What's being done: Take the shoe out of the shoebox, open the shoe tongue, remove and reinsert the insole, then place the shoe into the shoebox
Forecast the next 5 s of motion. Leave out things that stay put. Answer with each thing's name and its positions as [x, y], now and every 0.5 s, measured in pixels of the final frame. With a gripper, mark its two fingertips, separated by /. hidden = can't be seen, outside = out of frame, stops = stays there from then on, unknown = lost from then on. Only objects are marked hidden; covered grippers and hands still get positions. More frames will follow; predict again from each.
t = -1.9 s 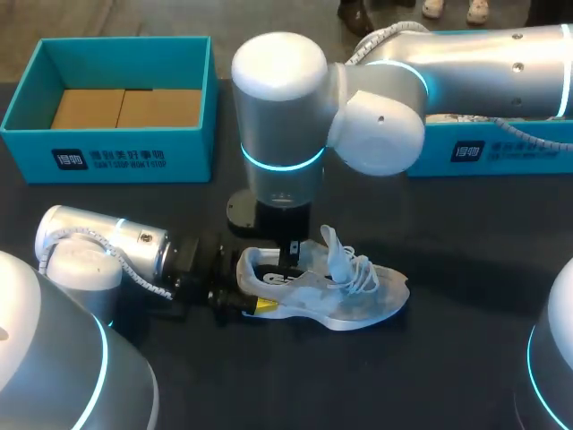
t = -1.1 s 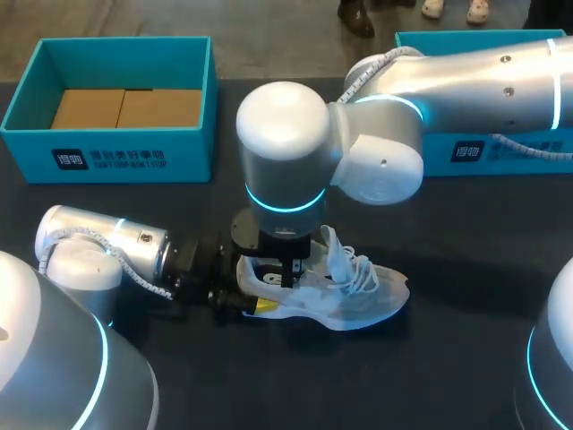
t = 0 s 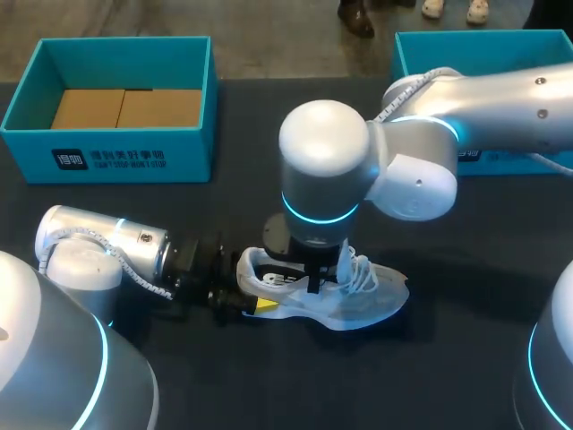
black insole with white logo: [322, 288] [322, 288] [322, 288] [322, 288] [323, 287] [323, 285] [323, 283] [322, 281] stops
robot's right gripper: [317, 284]/[318, 271] [318, 289]/[320, 274] [320, 300]/[322, 286] [319, 294]/[319, 293] [316, 286]/[316, 285] [323, 280]/[323, 279] [332, 276]/[332, 275] [335, 271]/[335, 271] [326, 271]/[324, 263] [324, 274]/[321, 260] [311, 271]/[308, 254]

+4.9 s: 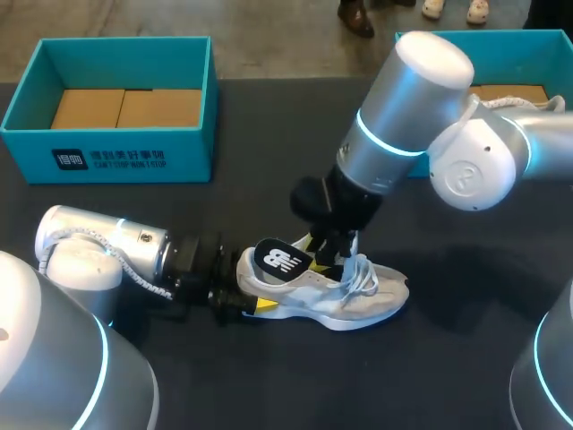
black insole with white logo: [321, 277] [321, 277] [321, 277] [321, 277] [321, 277] [321, 277] [318, 276] [315, 276] [312, 275] [303, 272] [298, 271]
robot's right gripper: [314, 269]/[311, 253] [303, 262]/[300, 244] [296, 245]/[291, 230] [288, 251]/[282, 238] [288, 251]/[282, 241] [288, 253]/[281, 245] [281, 259]/[278, 255] [276, 257]/[275, 256] [270, 250]/[269, 250] [263, 247]/[263, 246] [259, 249]/[252, 242]

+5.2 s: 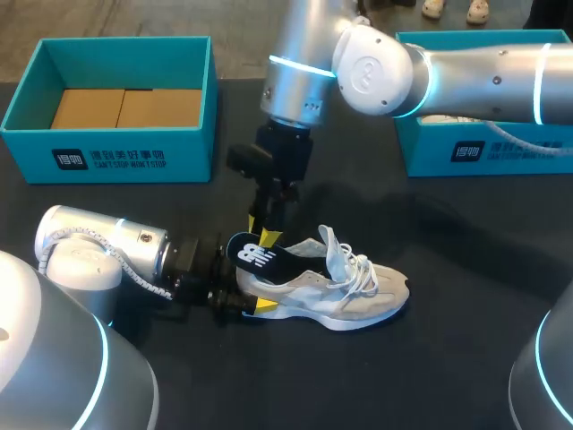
black insole with white logo: [297, 271] [297, 271] [297, 271] [297, 271] [297, 271] [296, 271] [291, 260] [282, 246] [276, 216] [285, 190] [275, 160]
robot's right gripper: [264, 247]/[255, 239] [277, 257]/[271, 249] [277, 261]/[273, 254] [275, 263]/[273, 259] [270, 263]/[268, 260] [269, 265]/[268, 264] [264, 236]/[264, 235] [262, 231]/[262, 230] [255, 193]/[254, 192] [280, 163]/[279, 162] [272, 140]/[272, 139]

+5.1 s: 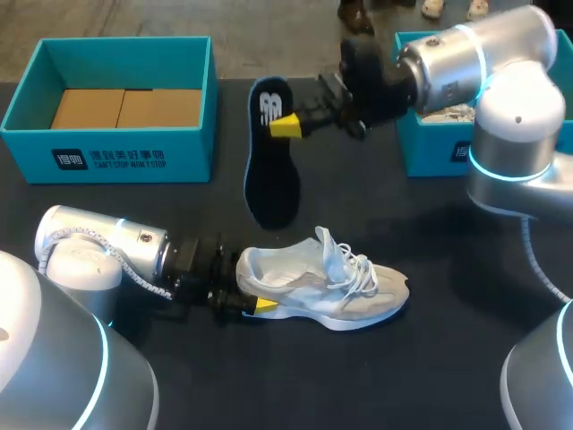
black insole with white logo: [272, 154] [297, 129] [318, 126] [355, 125] [382, 129] [402, 147] [431, 171] [446, 186] [447, 191] stops
robot's left gripper: [281, 270]/[277, 304] [281, 270]/[277, 304] [281, 270]/[277, 304] [281, 270]/[277, 304] [281, 270]/[276, 304] [281, 270]/[276, 304] [281, 270]/[276, 304] [281, 270]/[276, 304] [281, 270]/[276, 304] [265, 267]/[259, 306] [233, 256]/[222, 294]
robot's right gripper: [269, 129]/[269, 128] [292, 95]/[291, 94] [309, 92]/[309, 91] [341, 84]/[341, 84] [388, 88]/[388, 87] [399, 98]/[399, 97] [437, 120]/[437, 120] [442, 138]/[442, 138] [445, 144]/[445, 143] stops

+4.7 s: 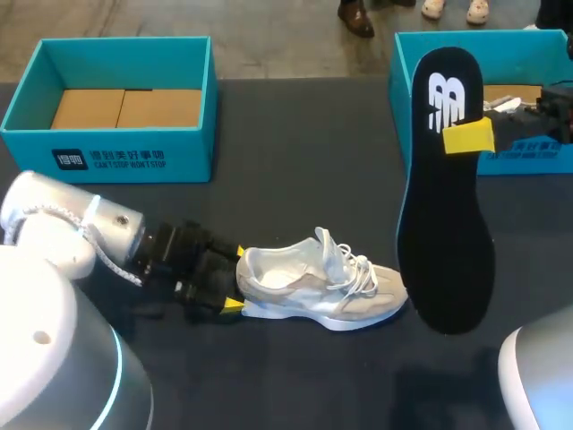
white and beige sneaker: [321, 286] [321, 286] [321, 286] [321, 286] [321, 286] [321, 286] [321, 286] [321, 286] [318, 282] [312, 275] [285, 283]
robot's left gripper: [251, 266]/[244, 305] [227, 245]/[215, 284] [223, 232]/[206, 268] [229, 227]/[212, 266] [244, 221]/[228, 261] [280, 215]/[265, 255] [301, 224]/[291, 263] [307, 239]/[301, 265] [305, 253]/[304, 256] [300, 240]/[299, 242] [279, 245]/[277, 246]

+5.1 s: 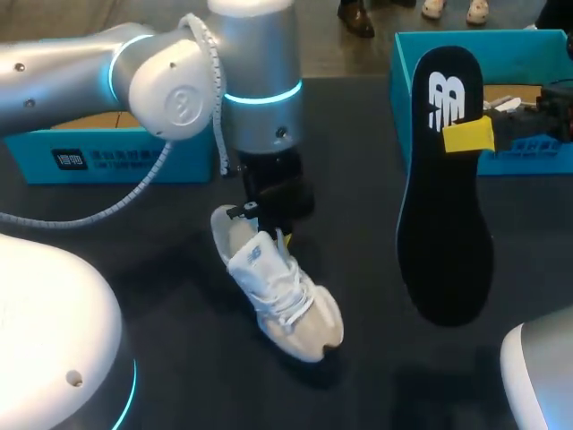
white and beige sneaker: [278, 285] [280, 323] [278, 330] [281, 334] [291, 338] [297, 338] stops
robot's left gripper: [278, 249]/[276, 250] [285, 286]/[282, 287] [286, 294]/[283, 294] [293, 300]/[290, 300] [309, 309]/[306, 308] [340, 303]/[313, 303] [367, 246]/[315, 260] [349, 189]/[301, 218] [328, 165]/[295, 206] [307, 152]/[296, 199] [297, 145]/[299, 192]

